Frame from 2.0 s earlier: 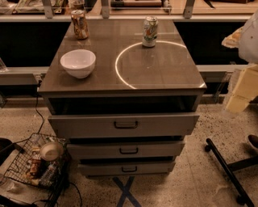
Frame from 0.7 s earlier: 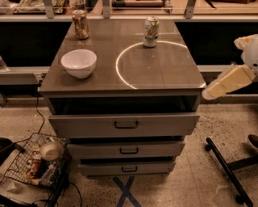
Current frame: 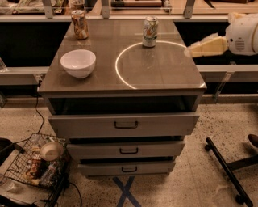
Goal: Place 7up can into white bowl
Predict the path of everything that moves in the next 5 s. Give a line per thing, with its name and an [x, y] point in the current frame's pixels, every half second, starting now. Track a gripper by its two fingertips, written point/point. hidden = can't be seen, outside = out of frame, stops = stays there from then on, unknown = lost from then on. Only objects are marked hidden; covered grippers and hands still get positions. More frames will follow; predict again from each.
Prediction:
robot gripper: [186, 53]/[229, 16] [183, 45]/[230, 9] [173, 39]/[221, 10] [157, 33]/[196, 16] [149, 33]/[182, 21] [146, 34]/[177, 21] [143, 33]/[173, 19] [137, 34]/[167, 19] [132, 34]/[162, 19] [135, 33]/[160, 19] [140, 30]/[150, 21]

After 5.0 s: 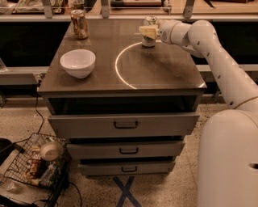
7up can: [150, 32] [148, 32] [146, 31] [144, 30] [143, 24] [141, 15] [132, 8] [121, 6] [110, 9] [98, 19] [87, 29]
robot gripper: [140, 30]/[150, 21] [140, 30]/[146, 23] [139, 29]/[143, 23] [138, 27]/[142, 21] [136, 21]/[140, 15] [133, 12]/[138, 7] [125, 3]/[129, 0] [113, 2]/[117, 0] [102, 4]/[106, 0] [90, 15]/[93, 9] [79, 26]/[83, 19]

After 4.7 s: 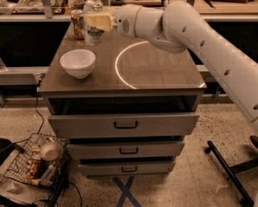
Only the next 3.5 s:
7up can: [94, 23] [84, 32] [80, 40] [78, 47] [79, 52] [79, 55] stops
robot gripper: [85, 19]/[89, 13] [77, 30]/[80, 22] [72, 39]/[76, 30] [69, 46]/[74, 37] [70, 51]/[74, 42] [69, 54]/[74, 45] stops

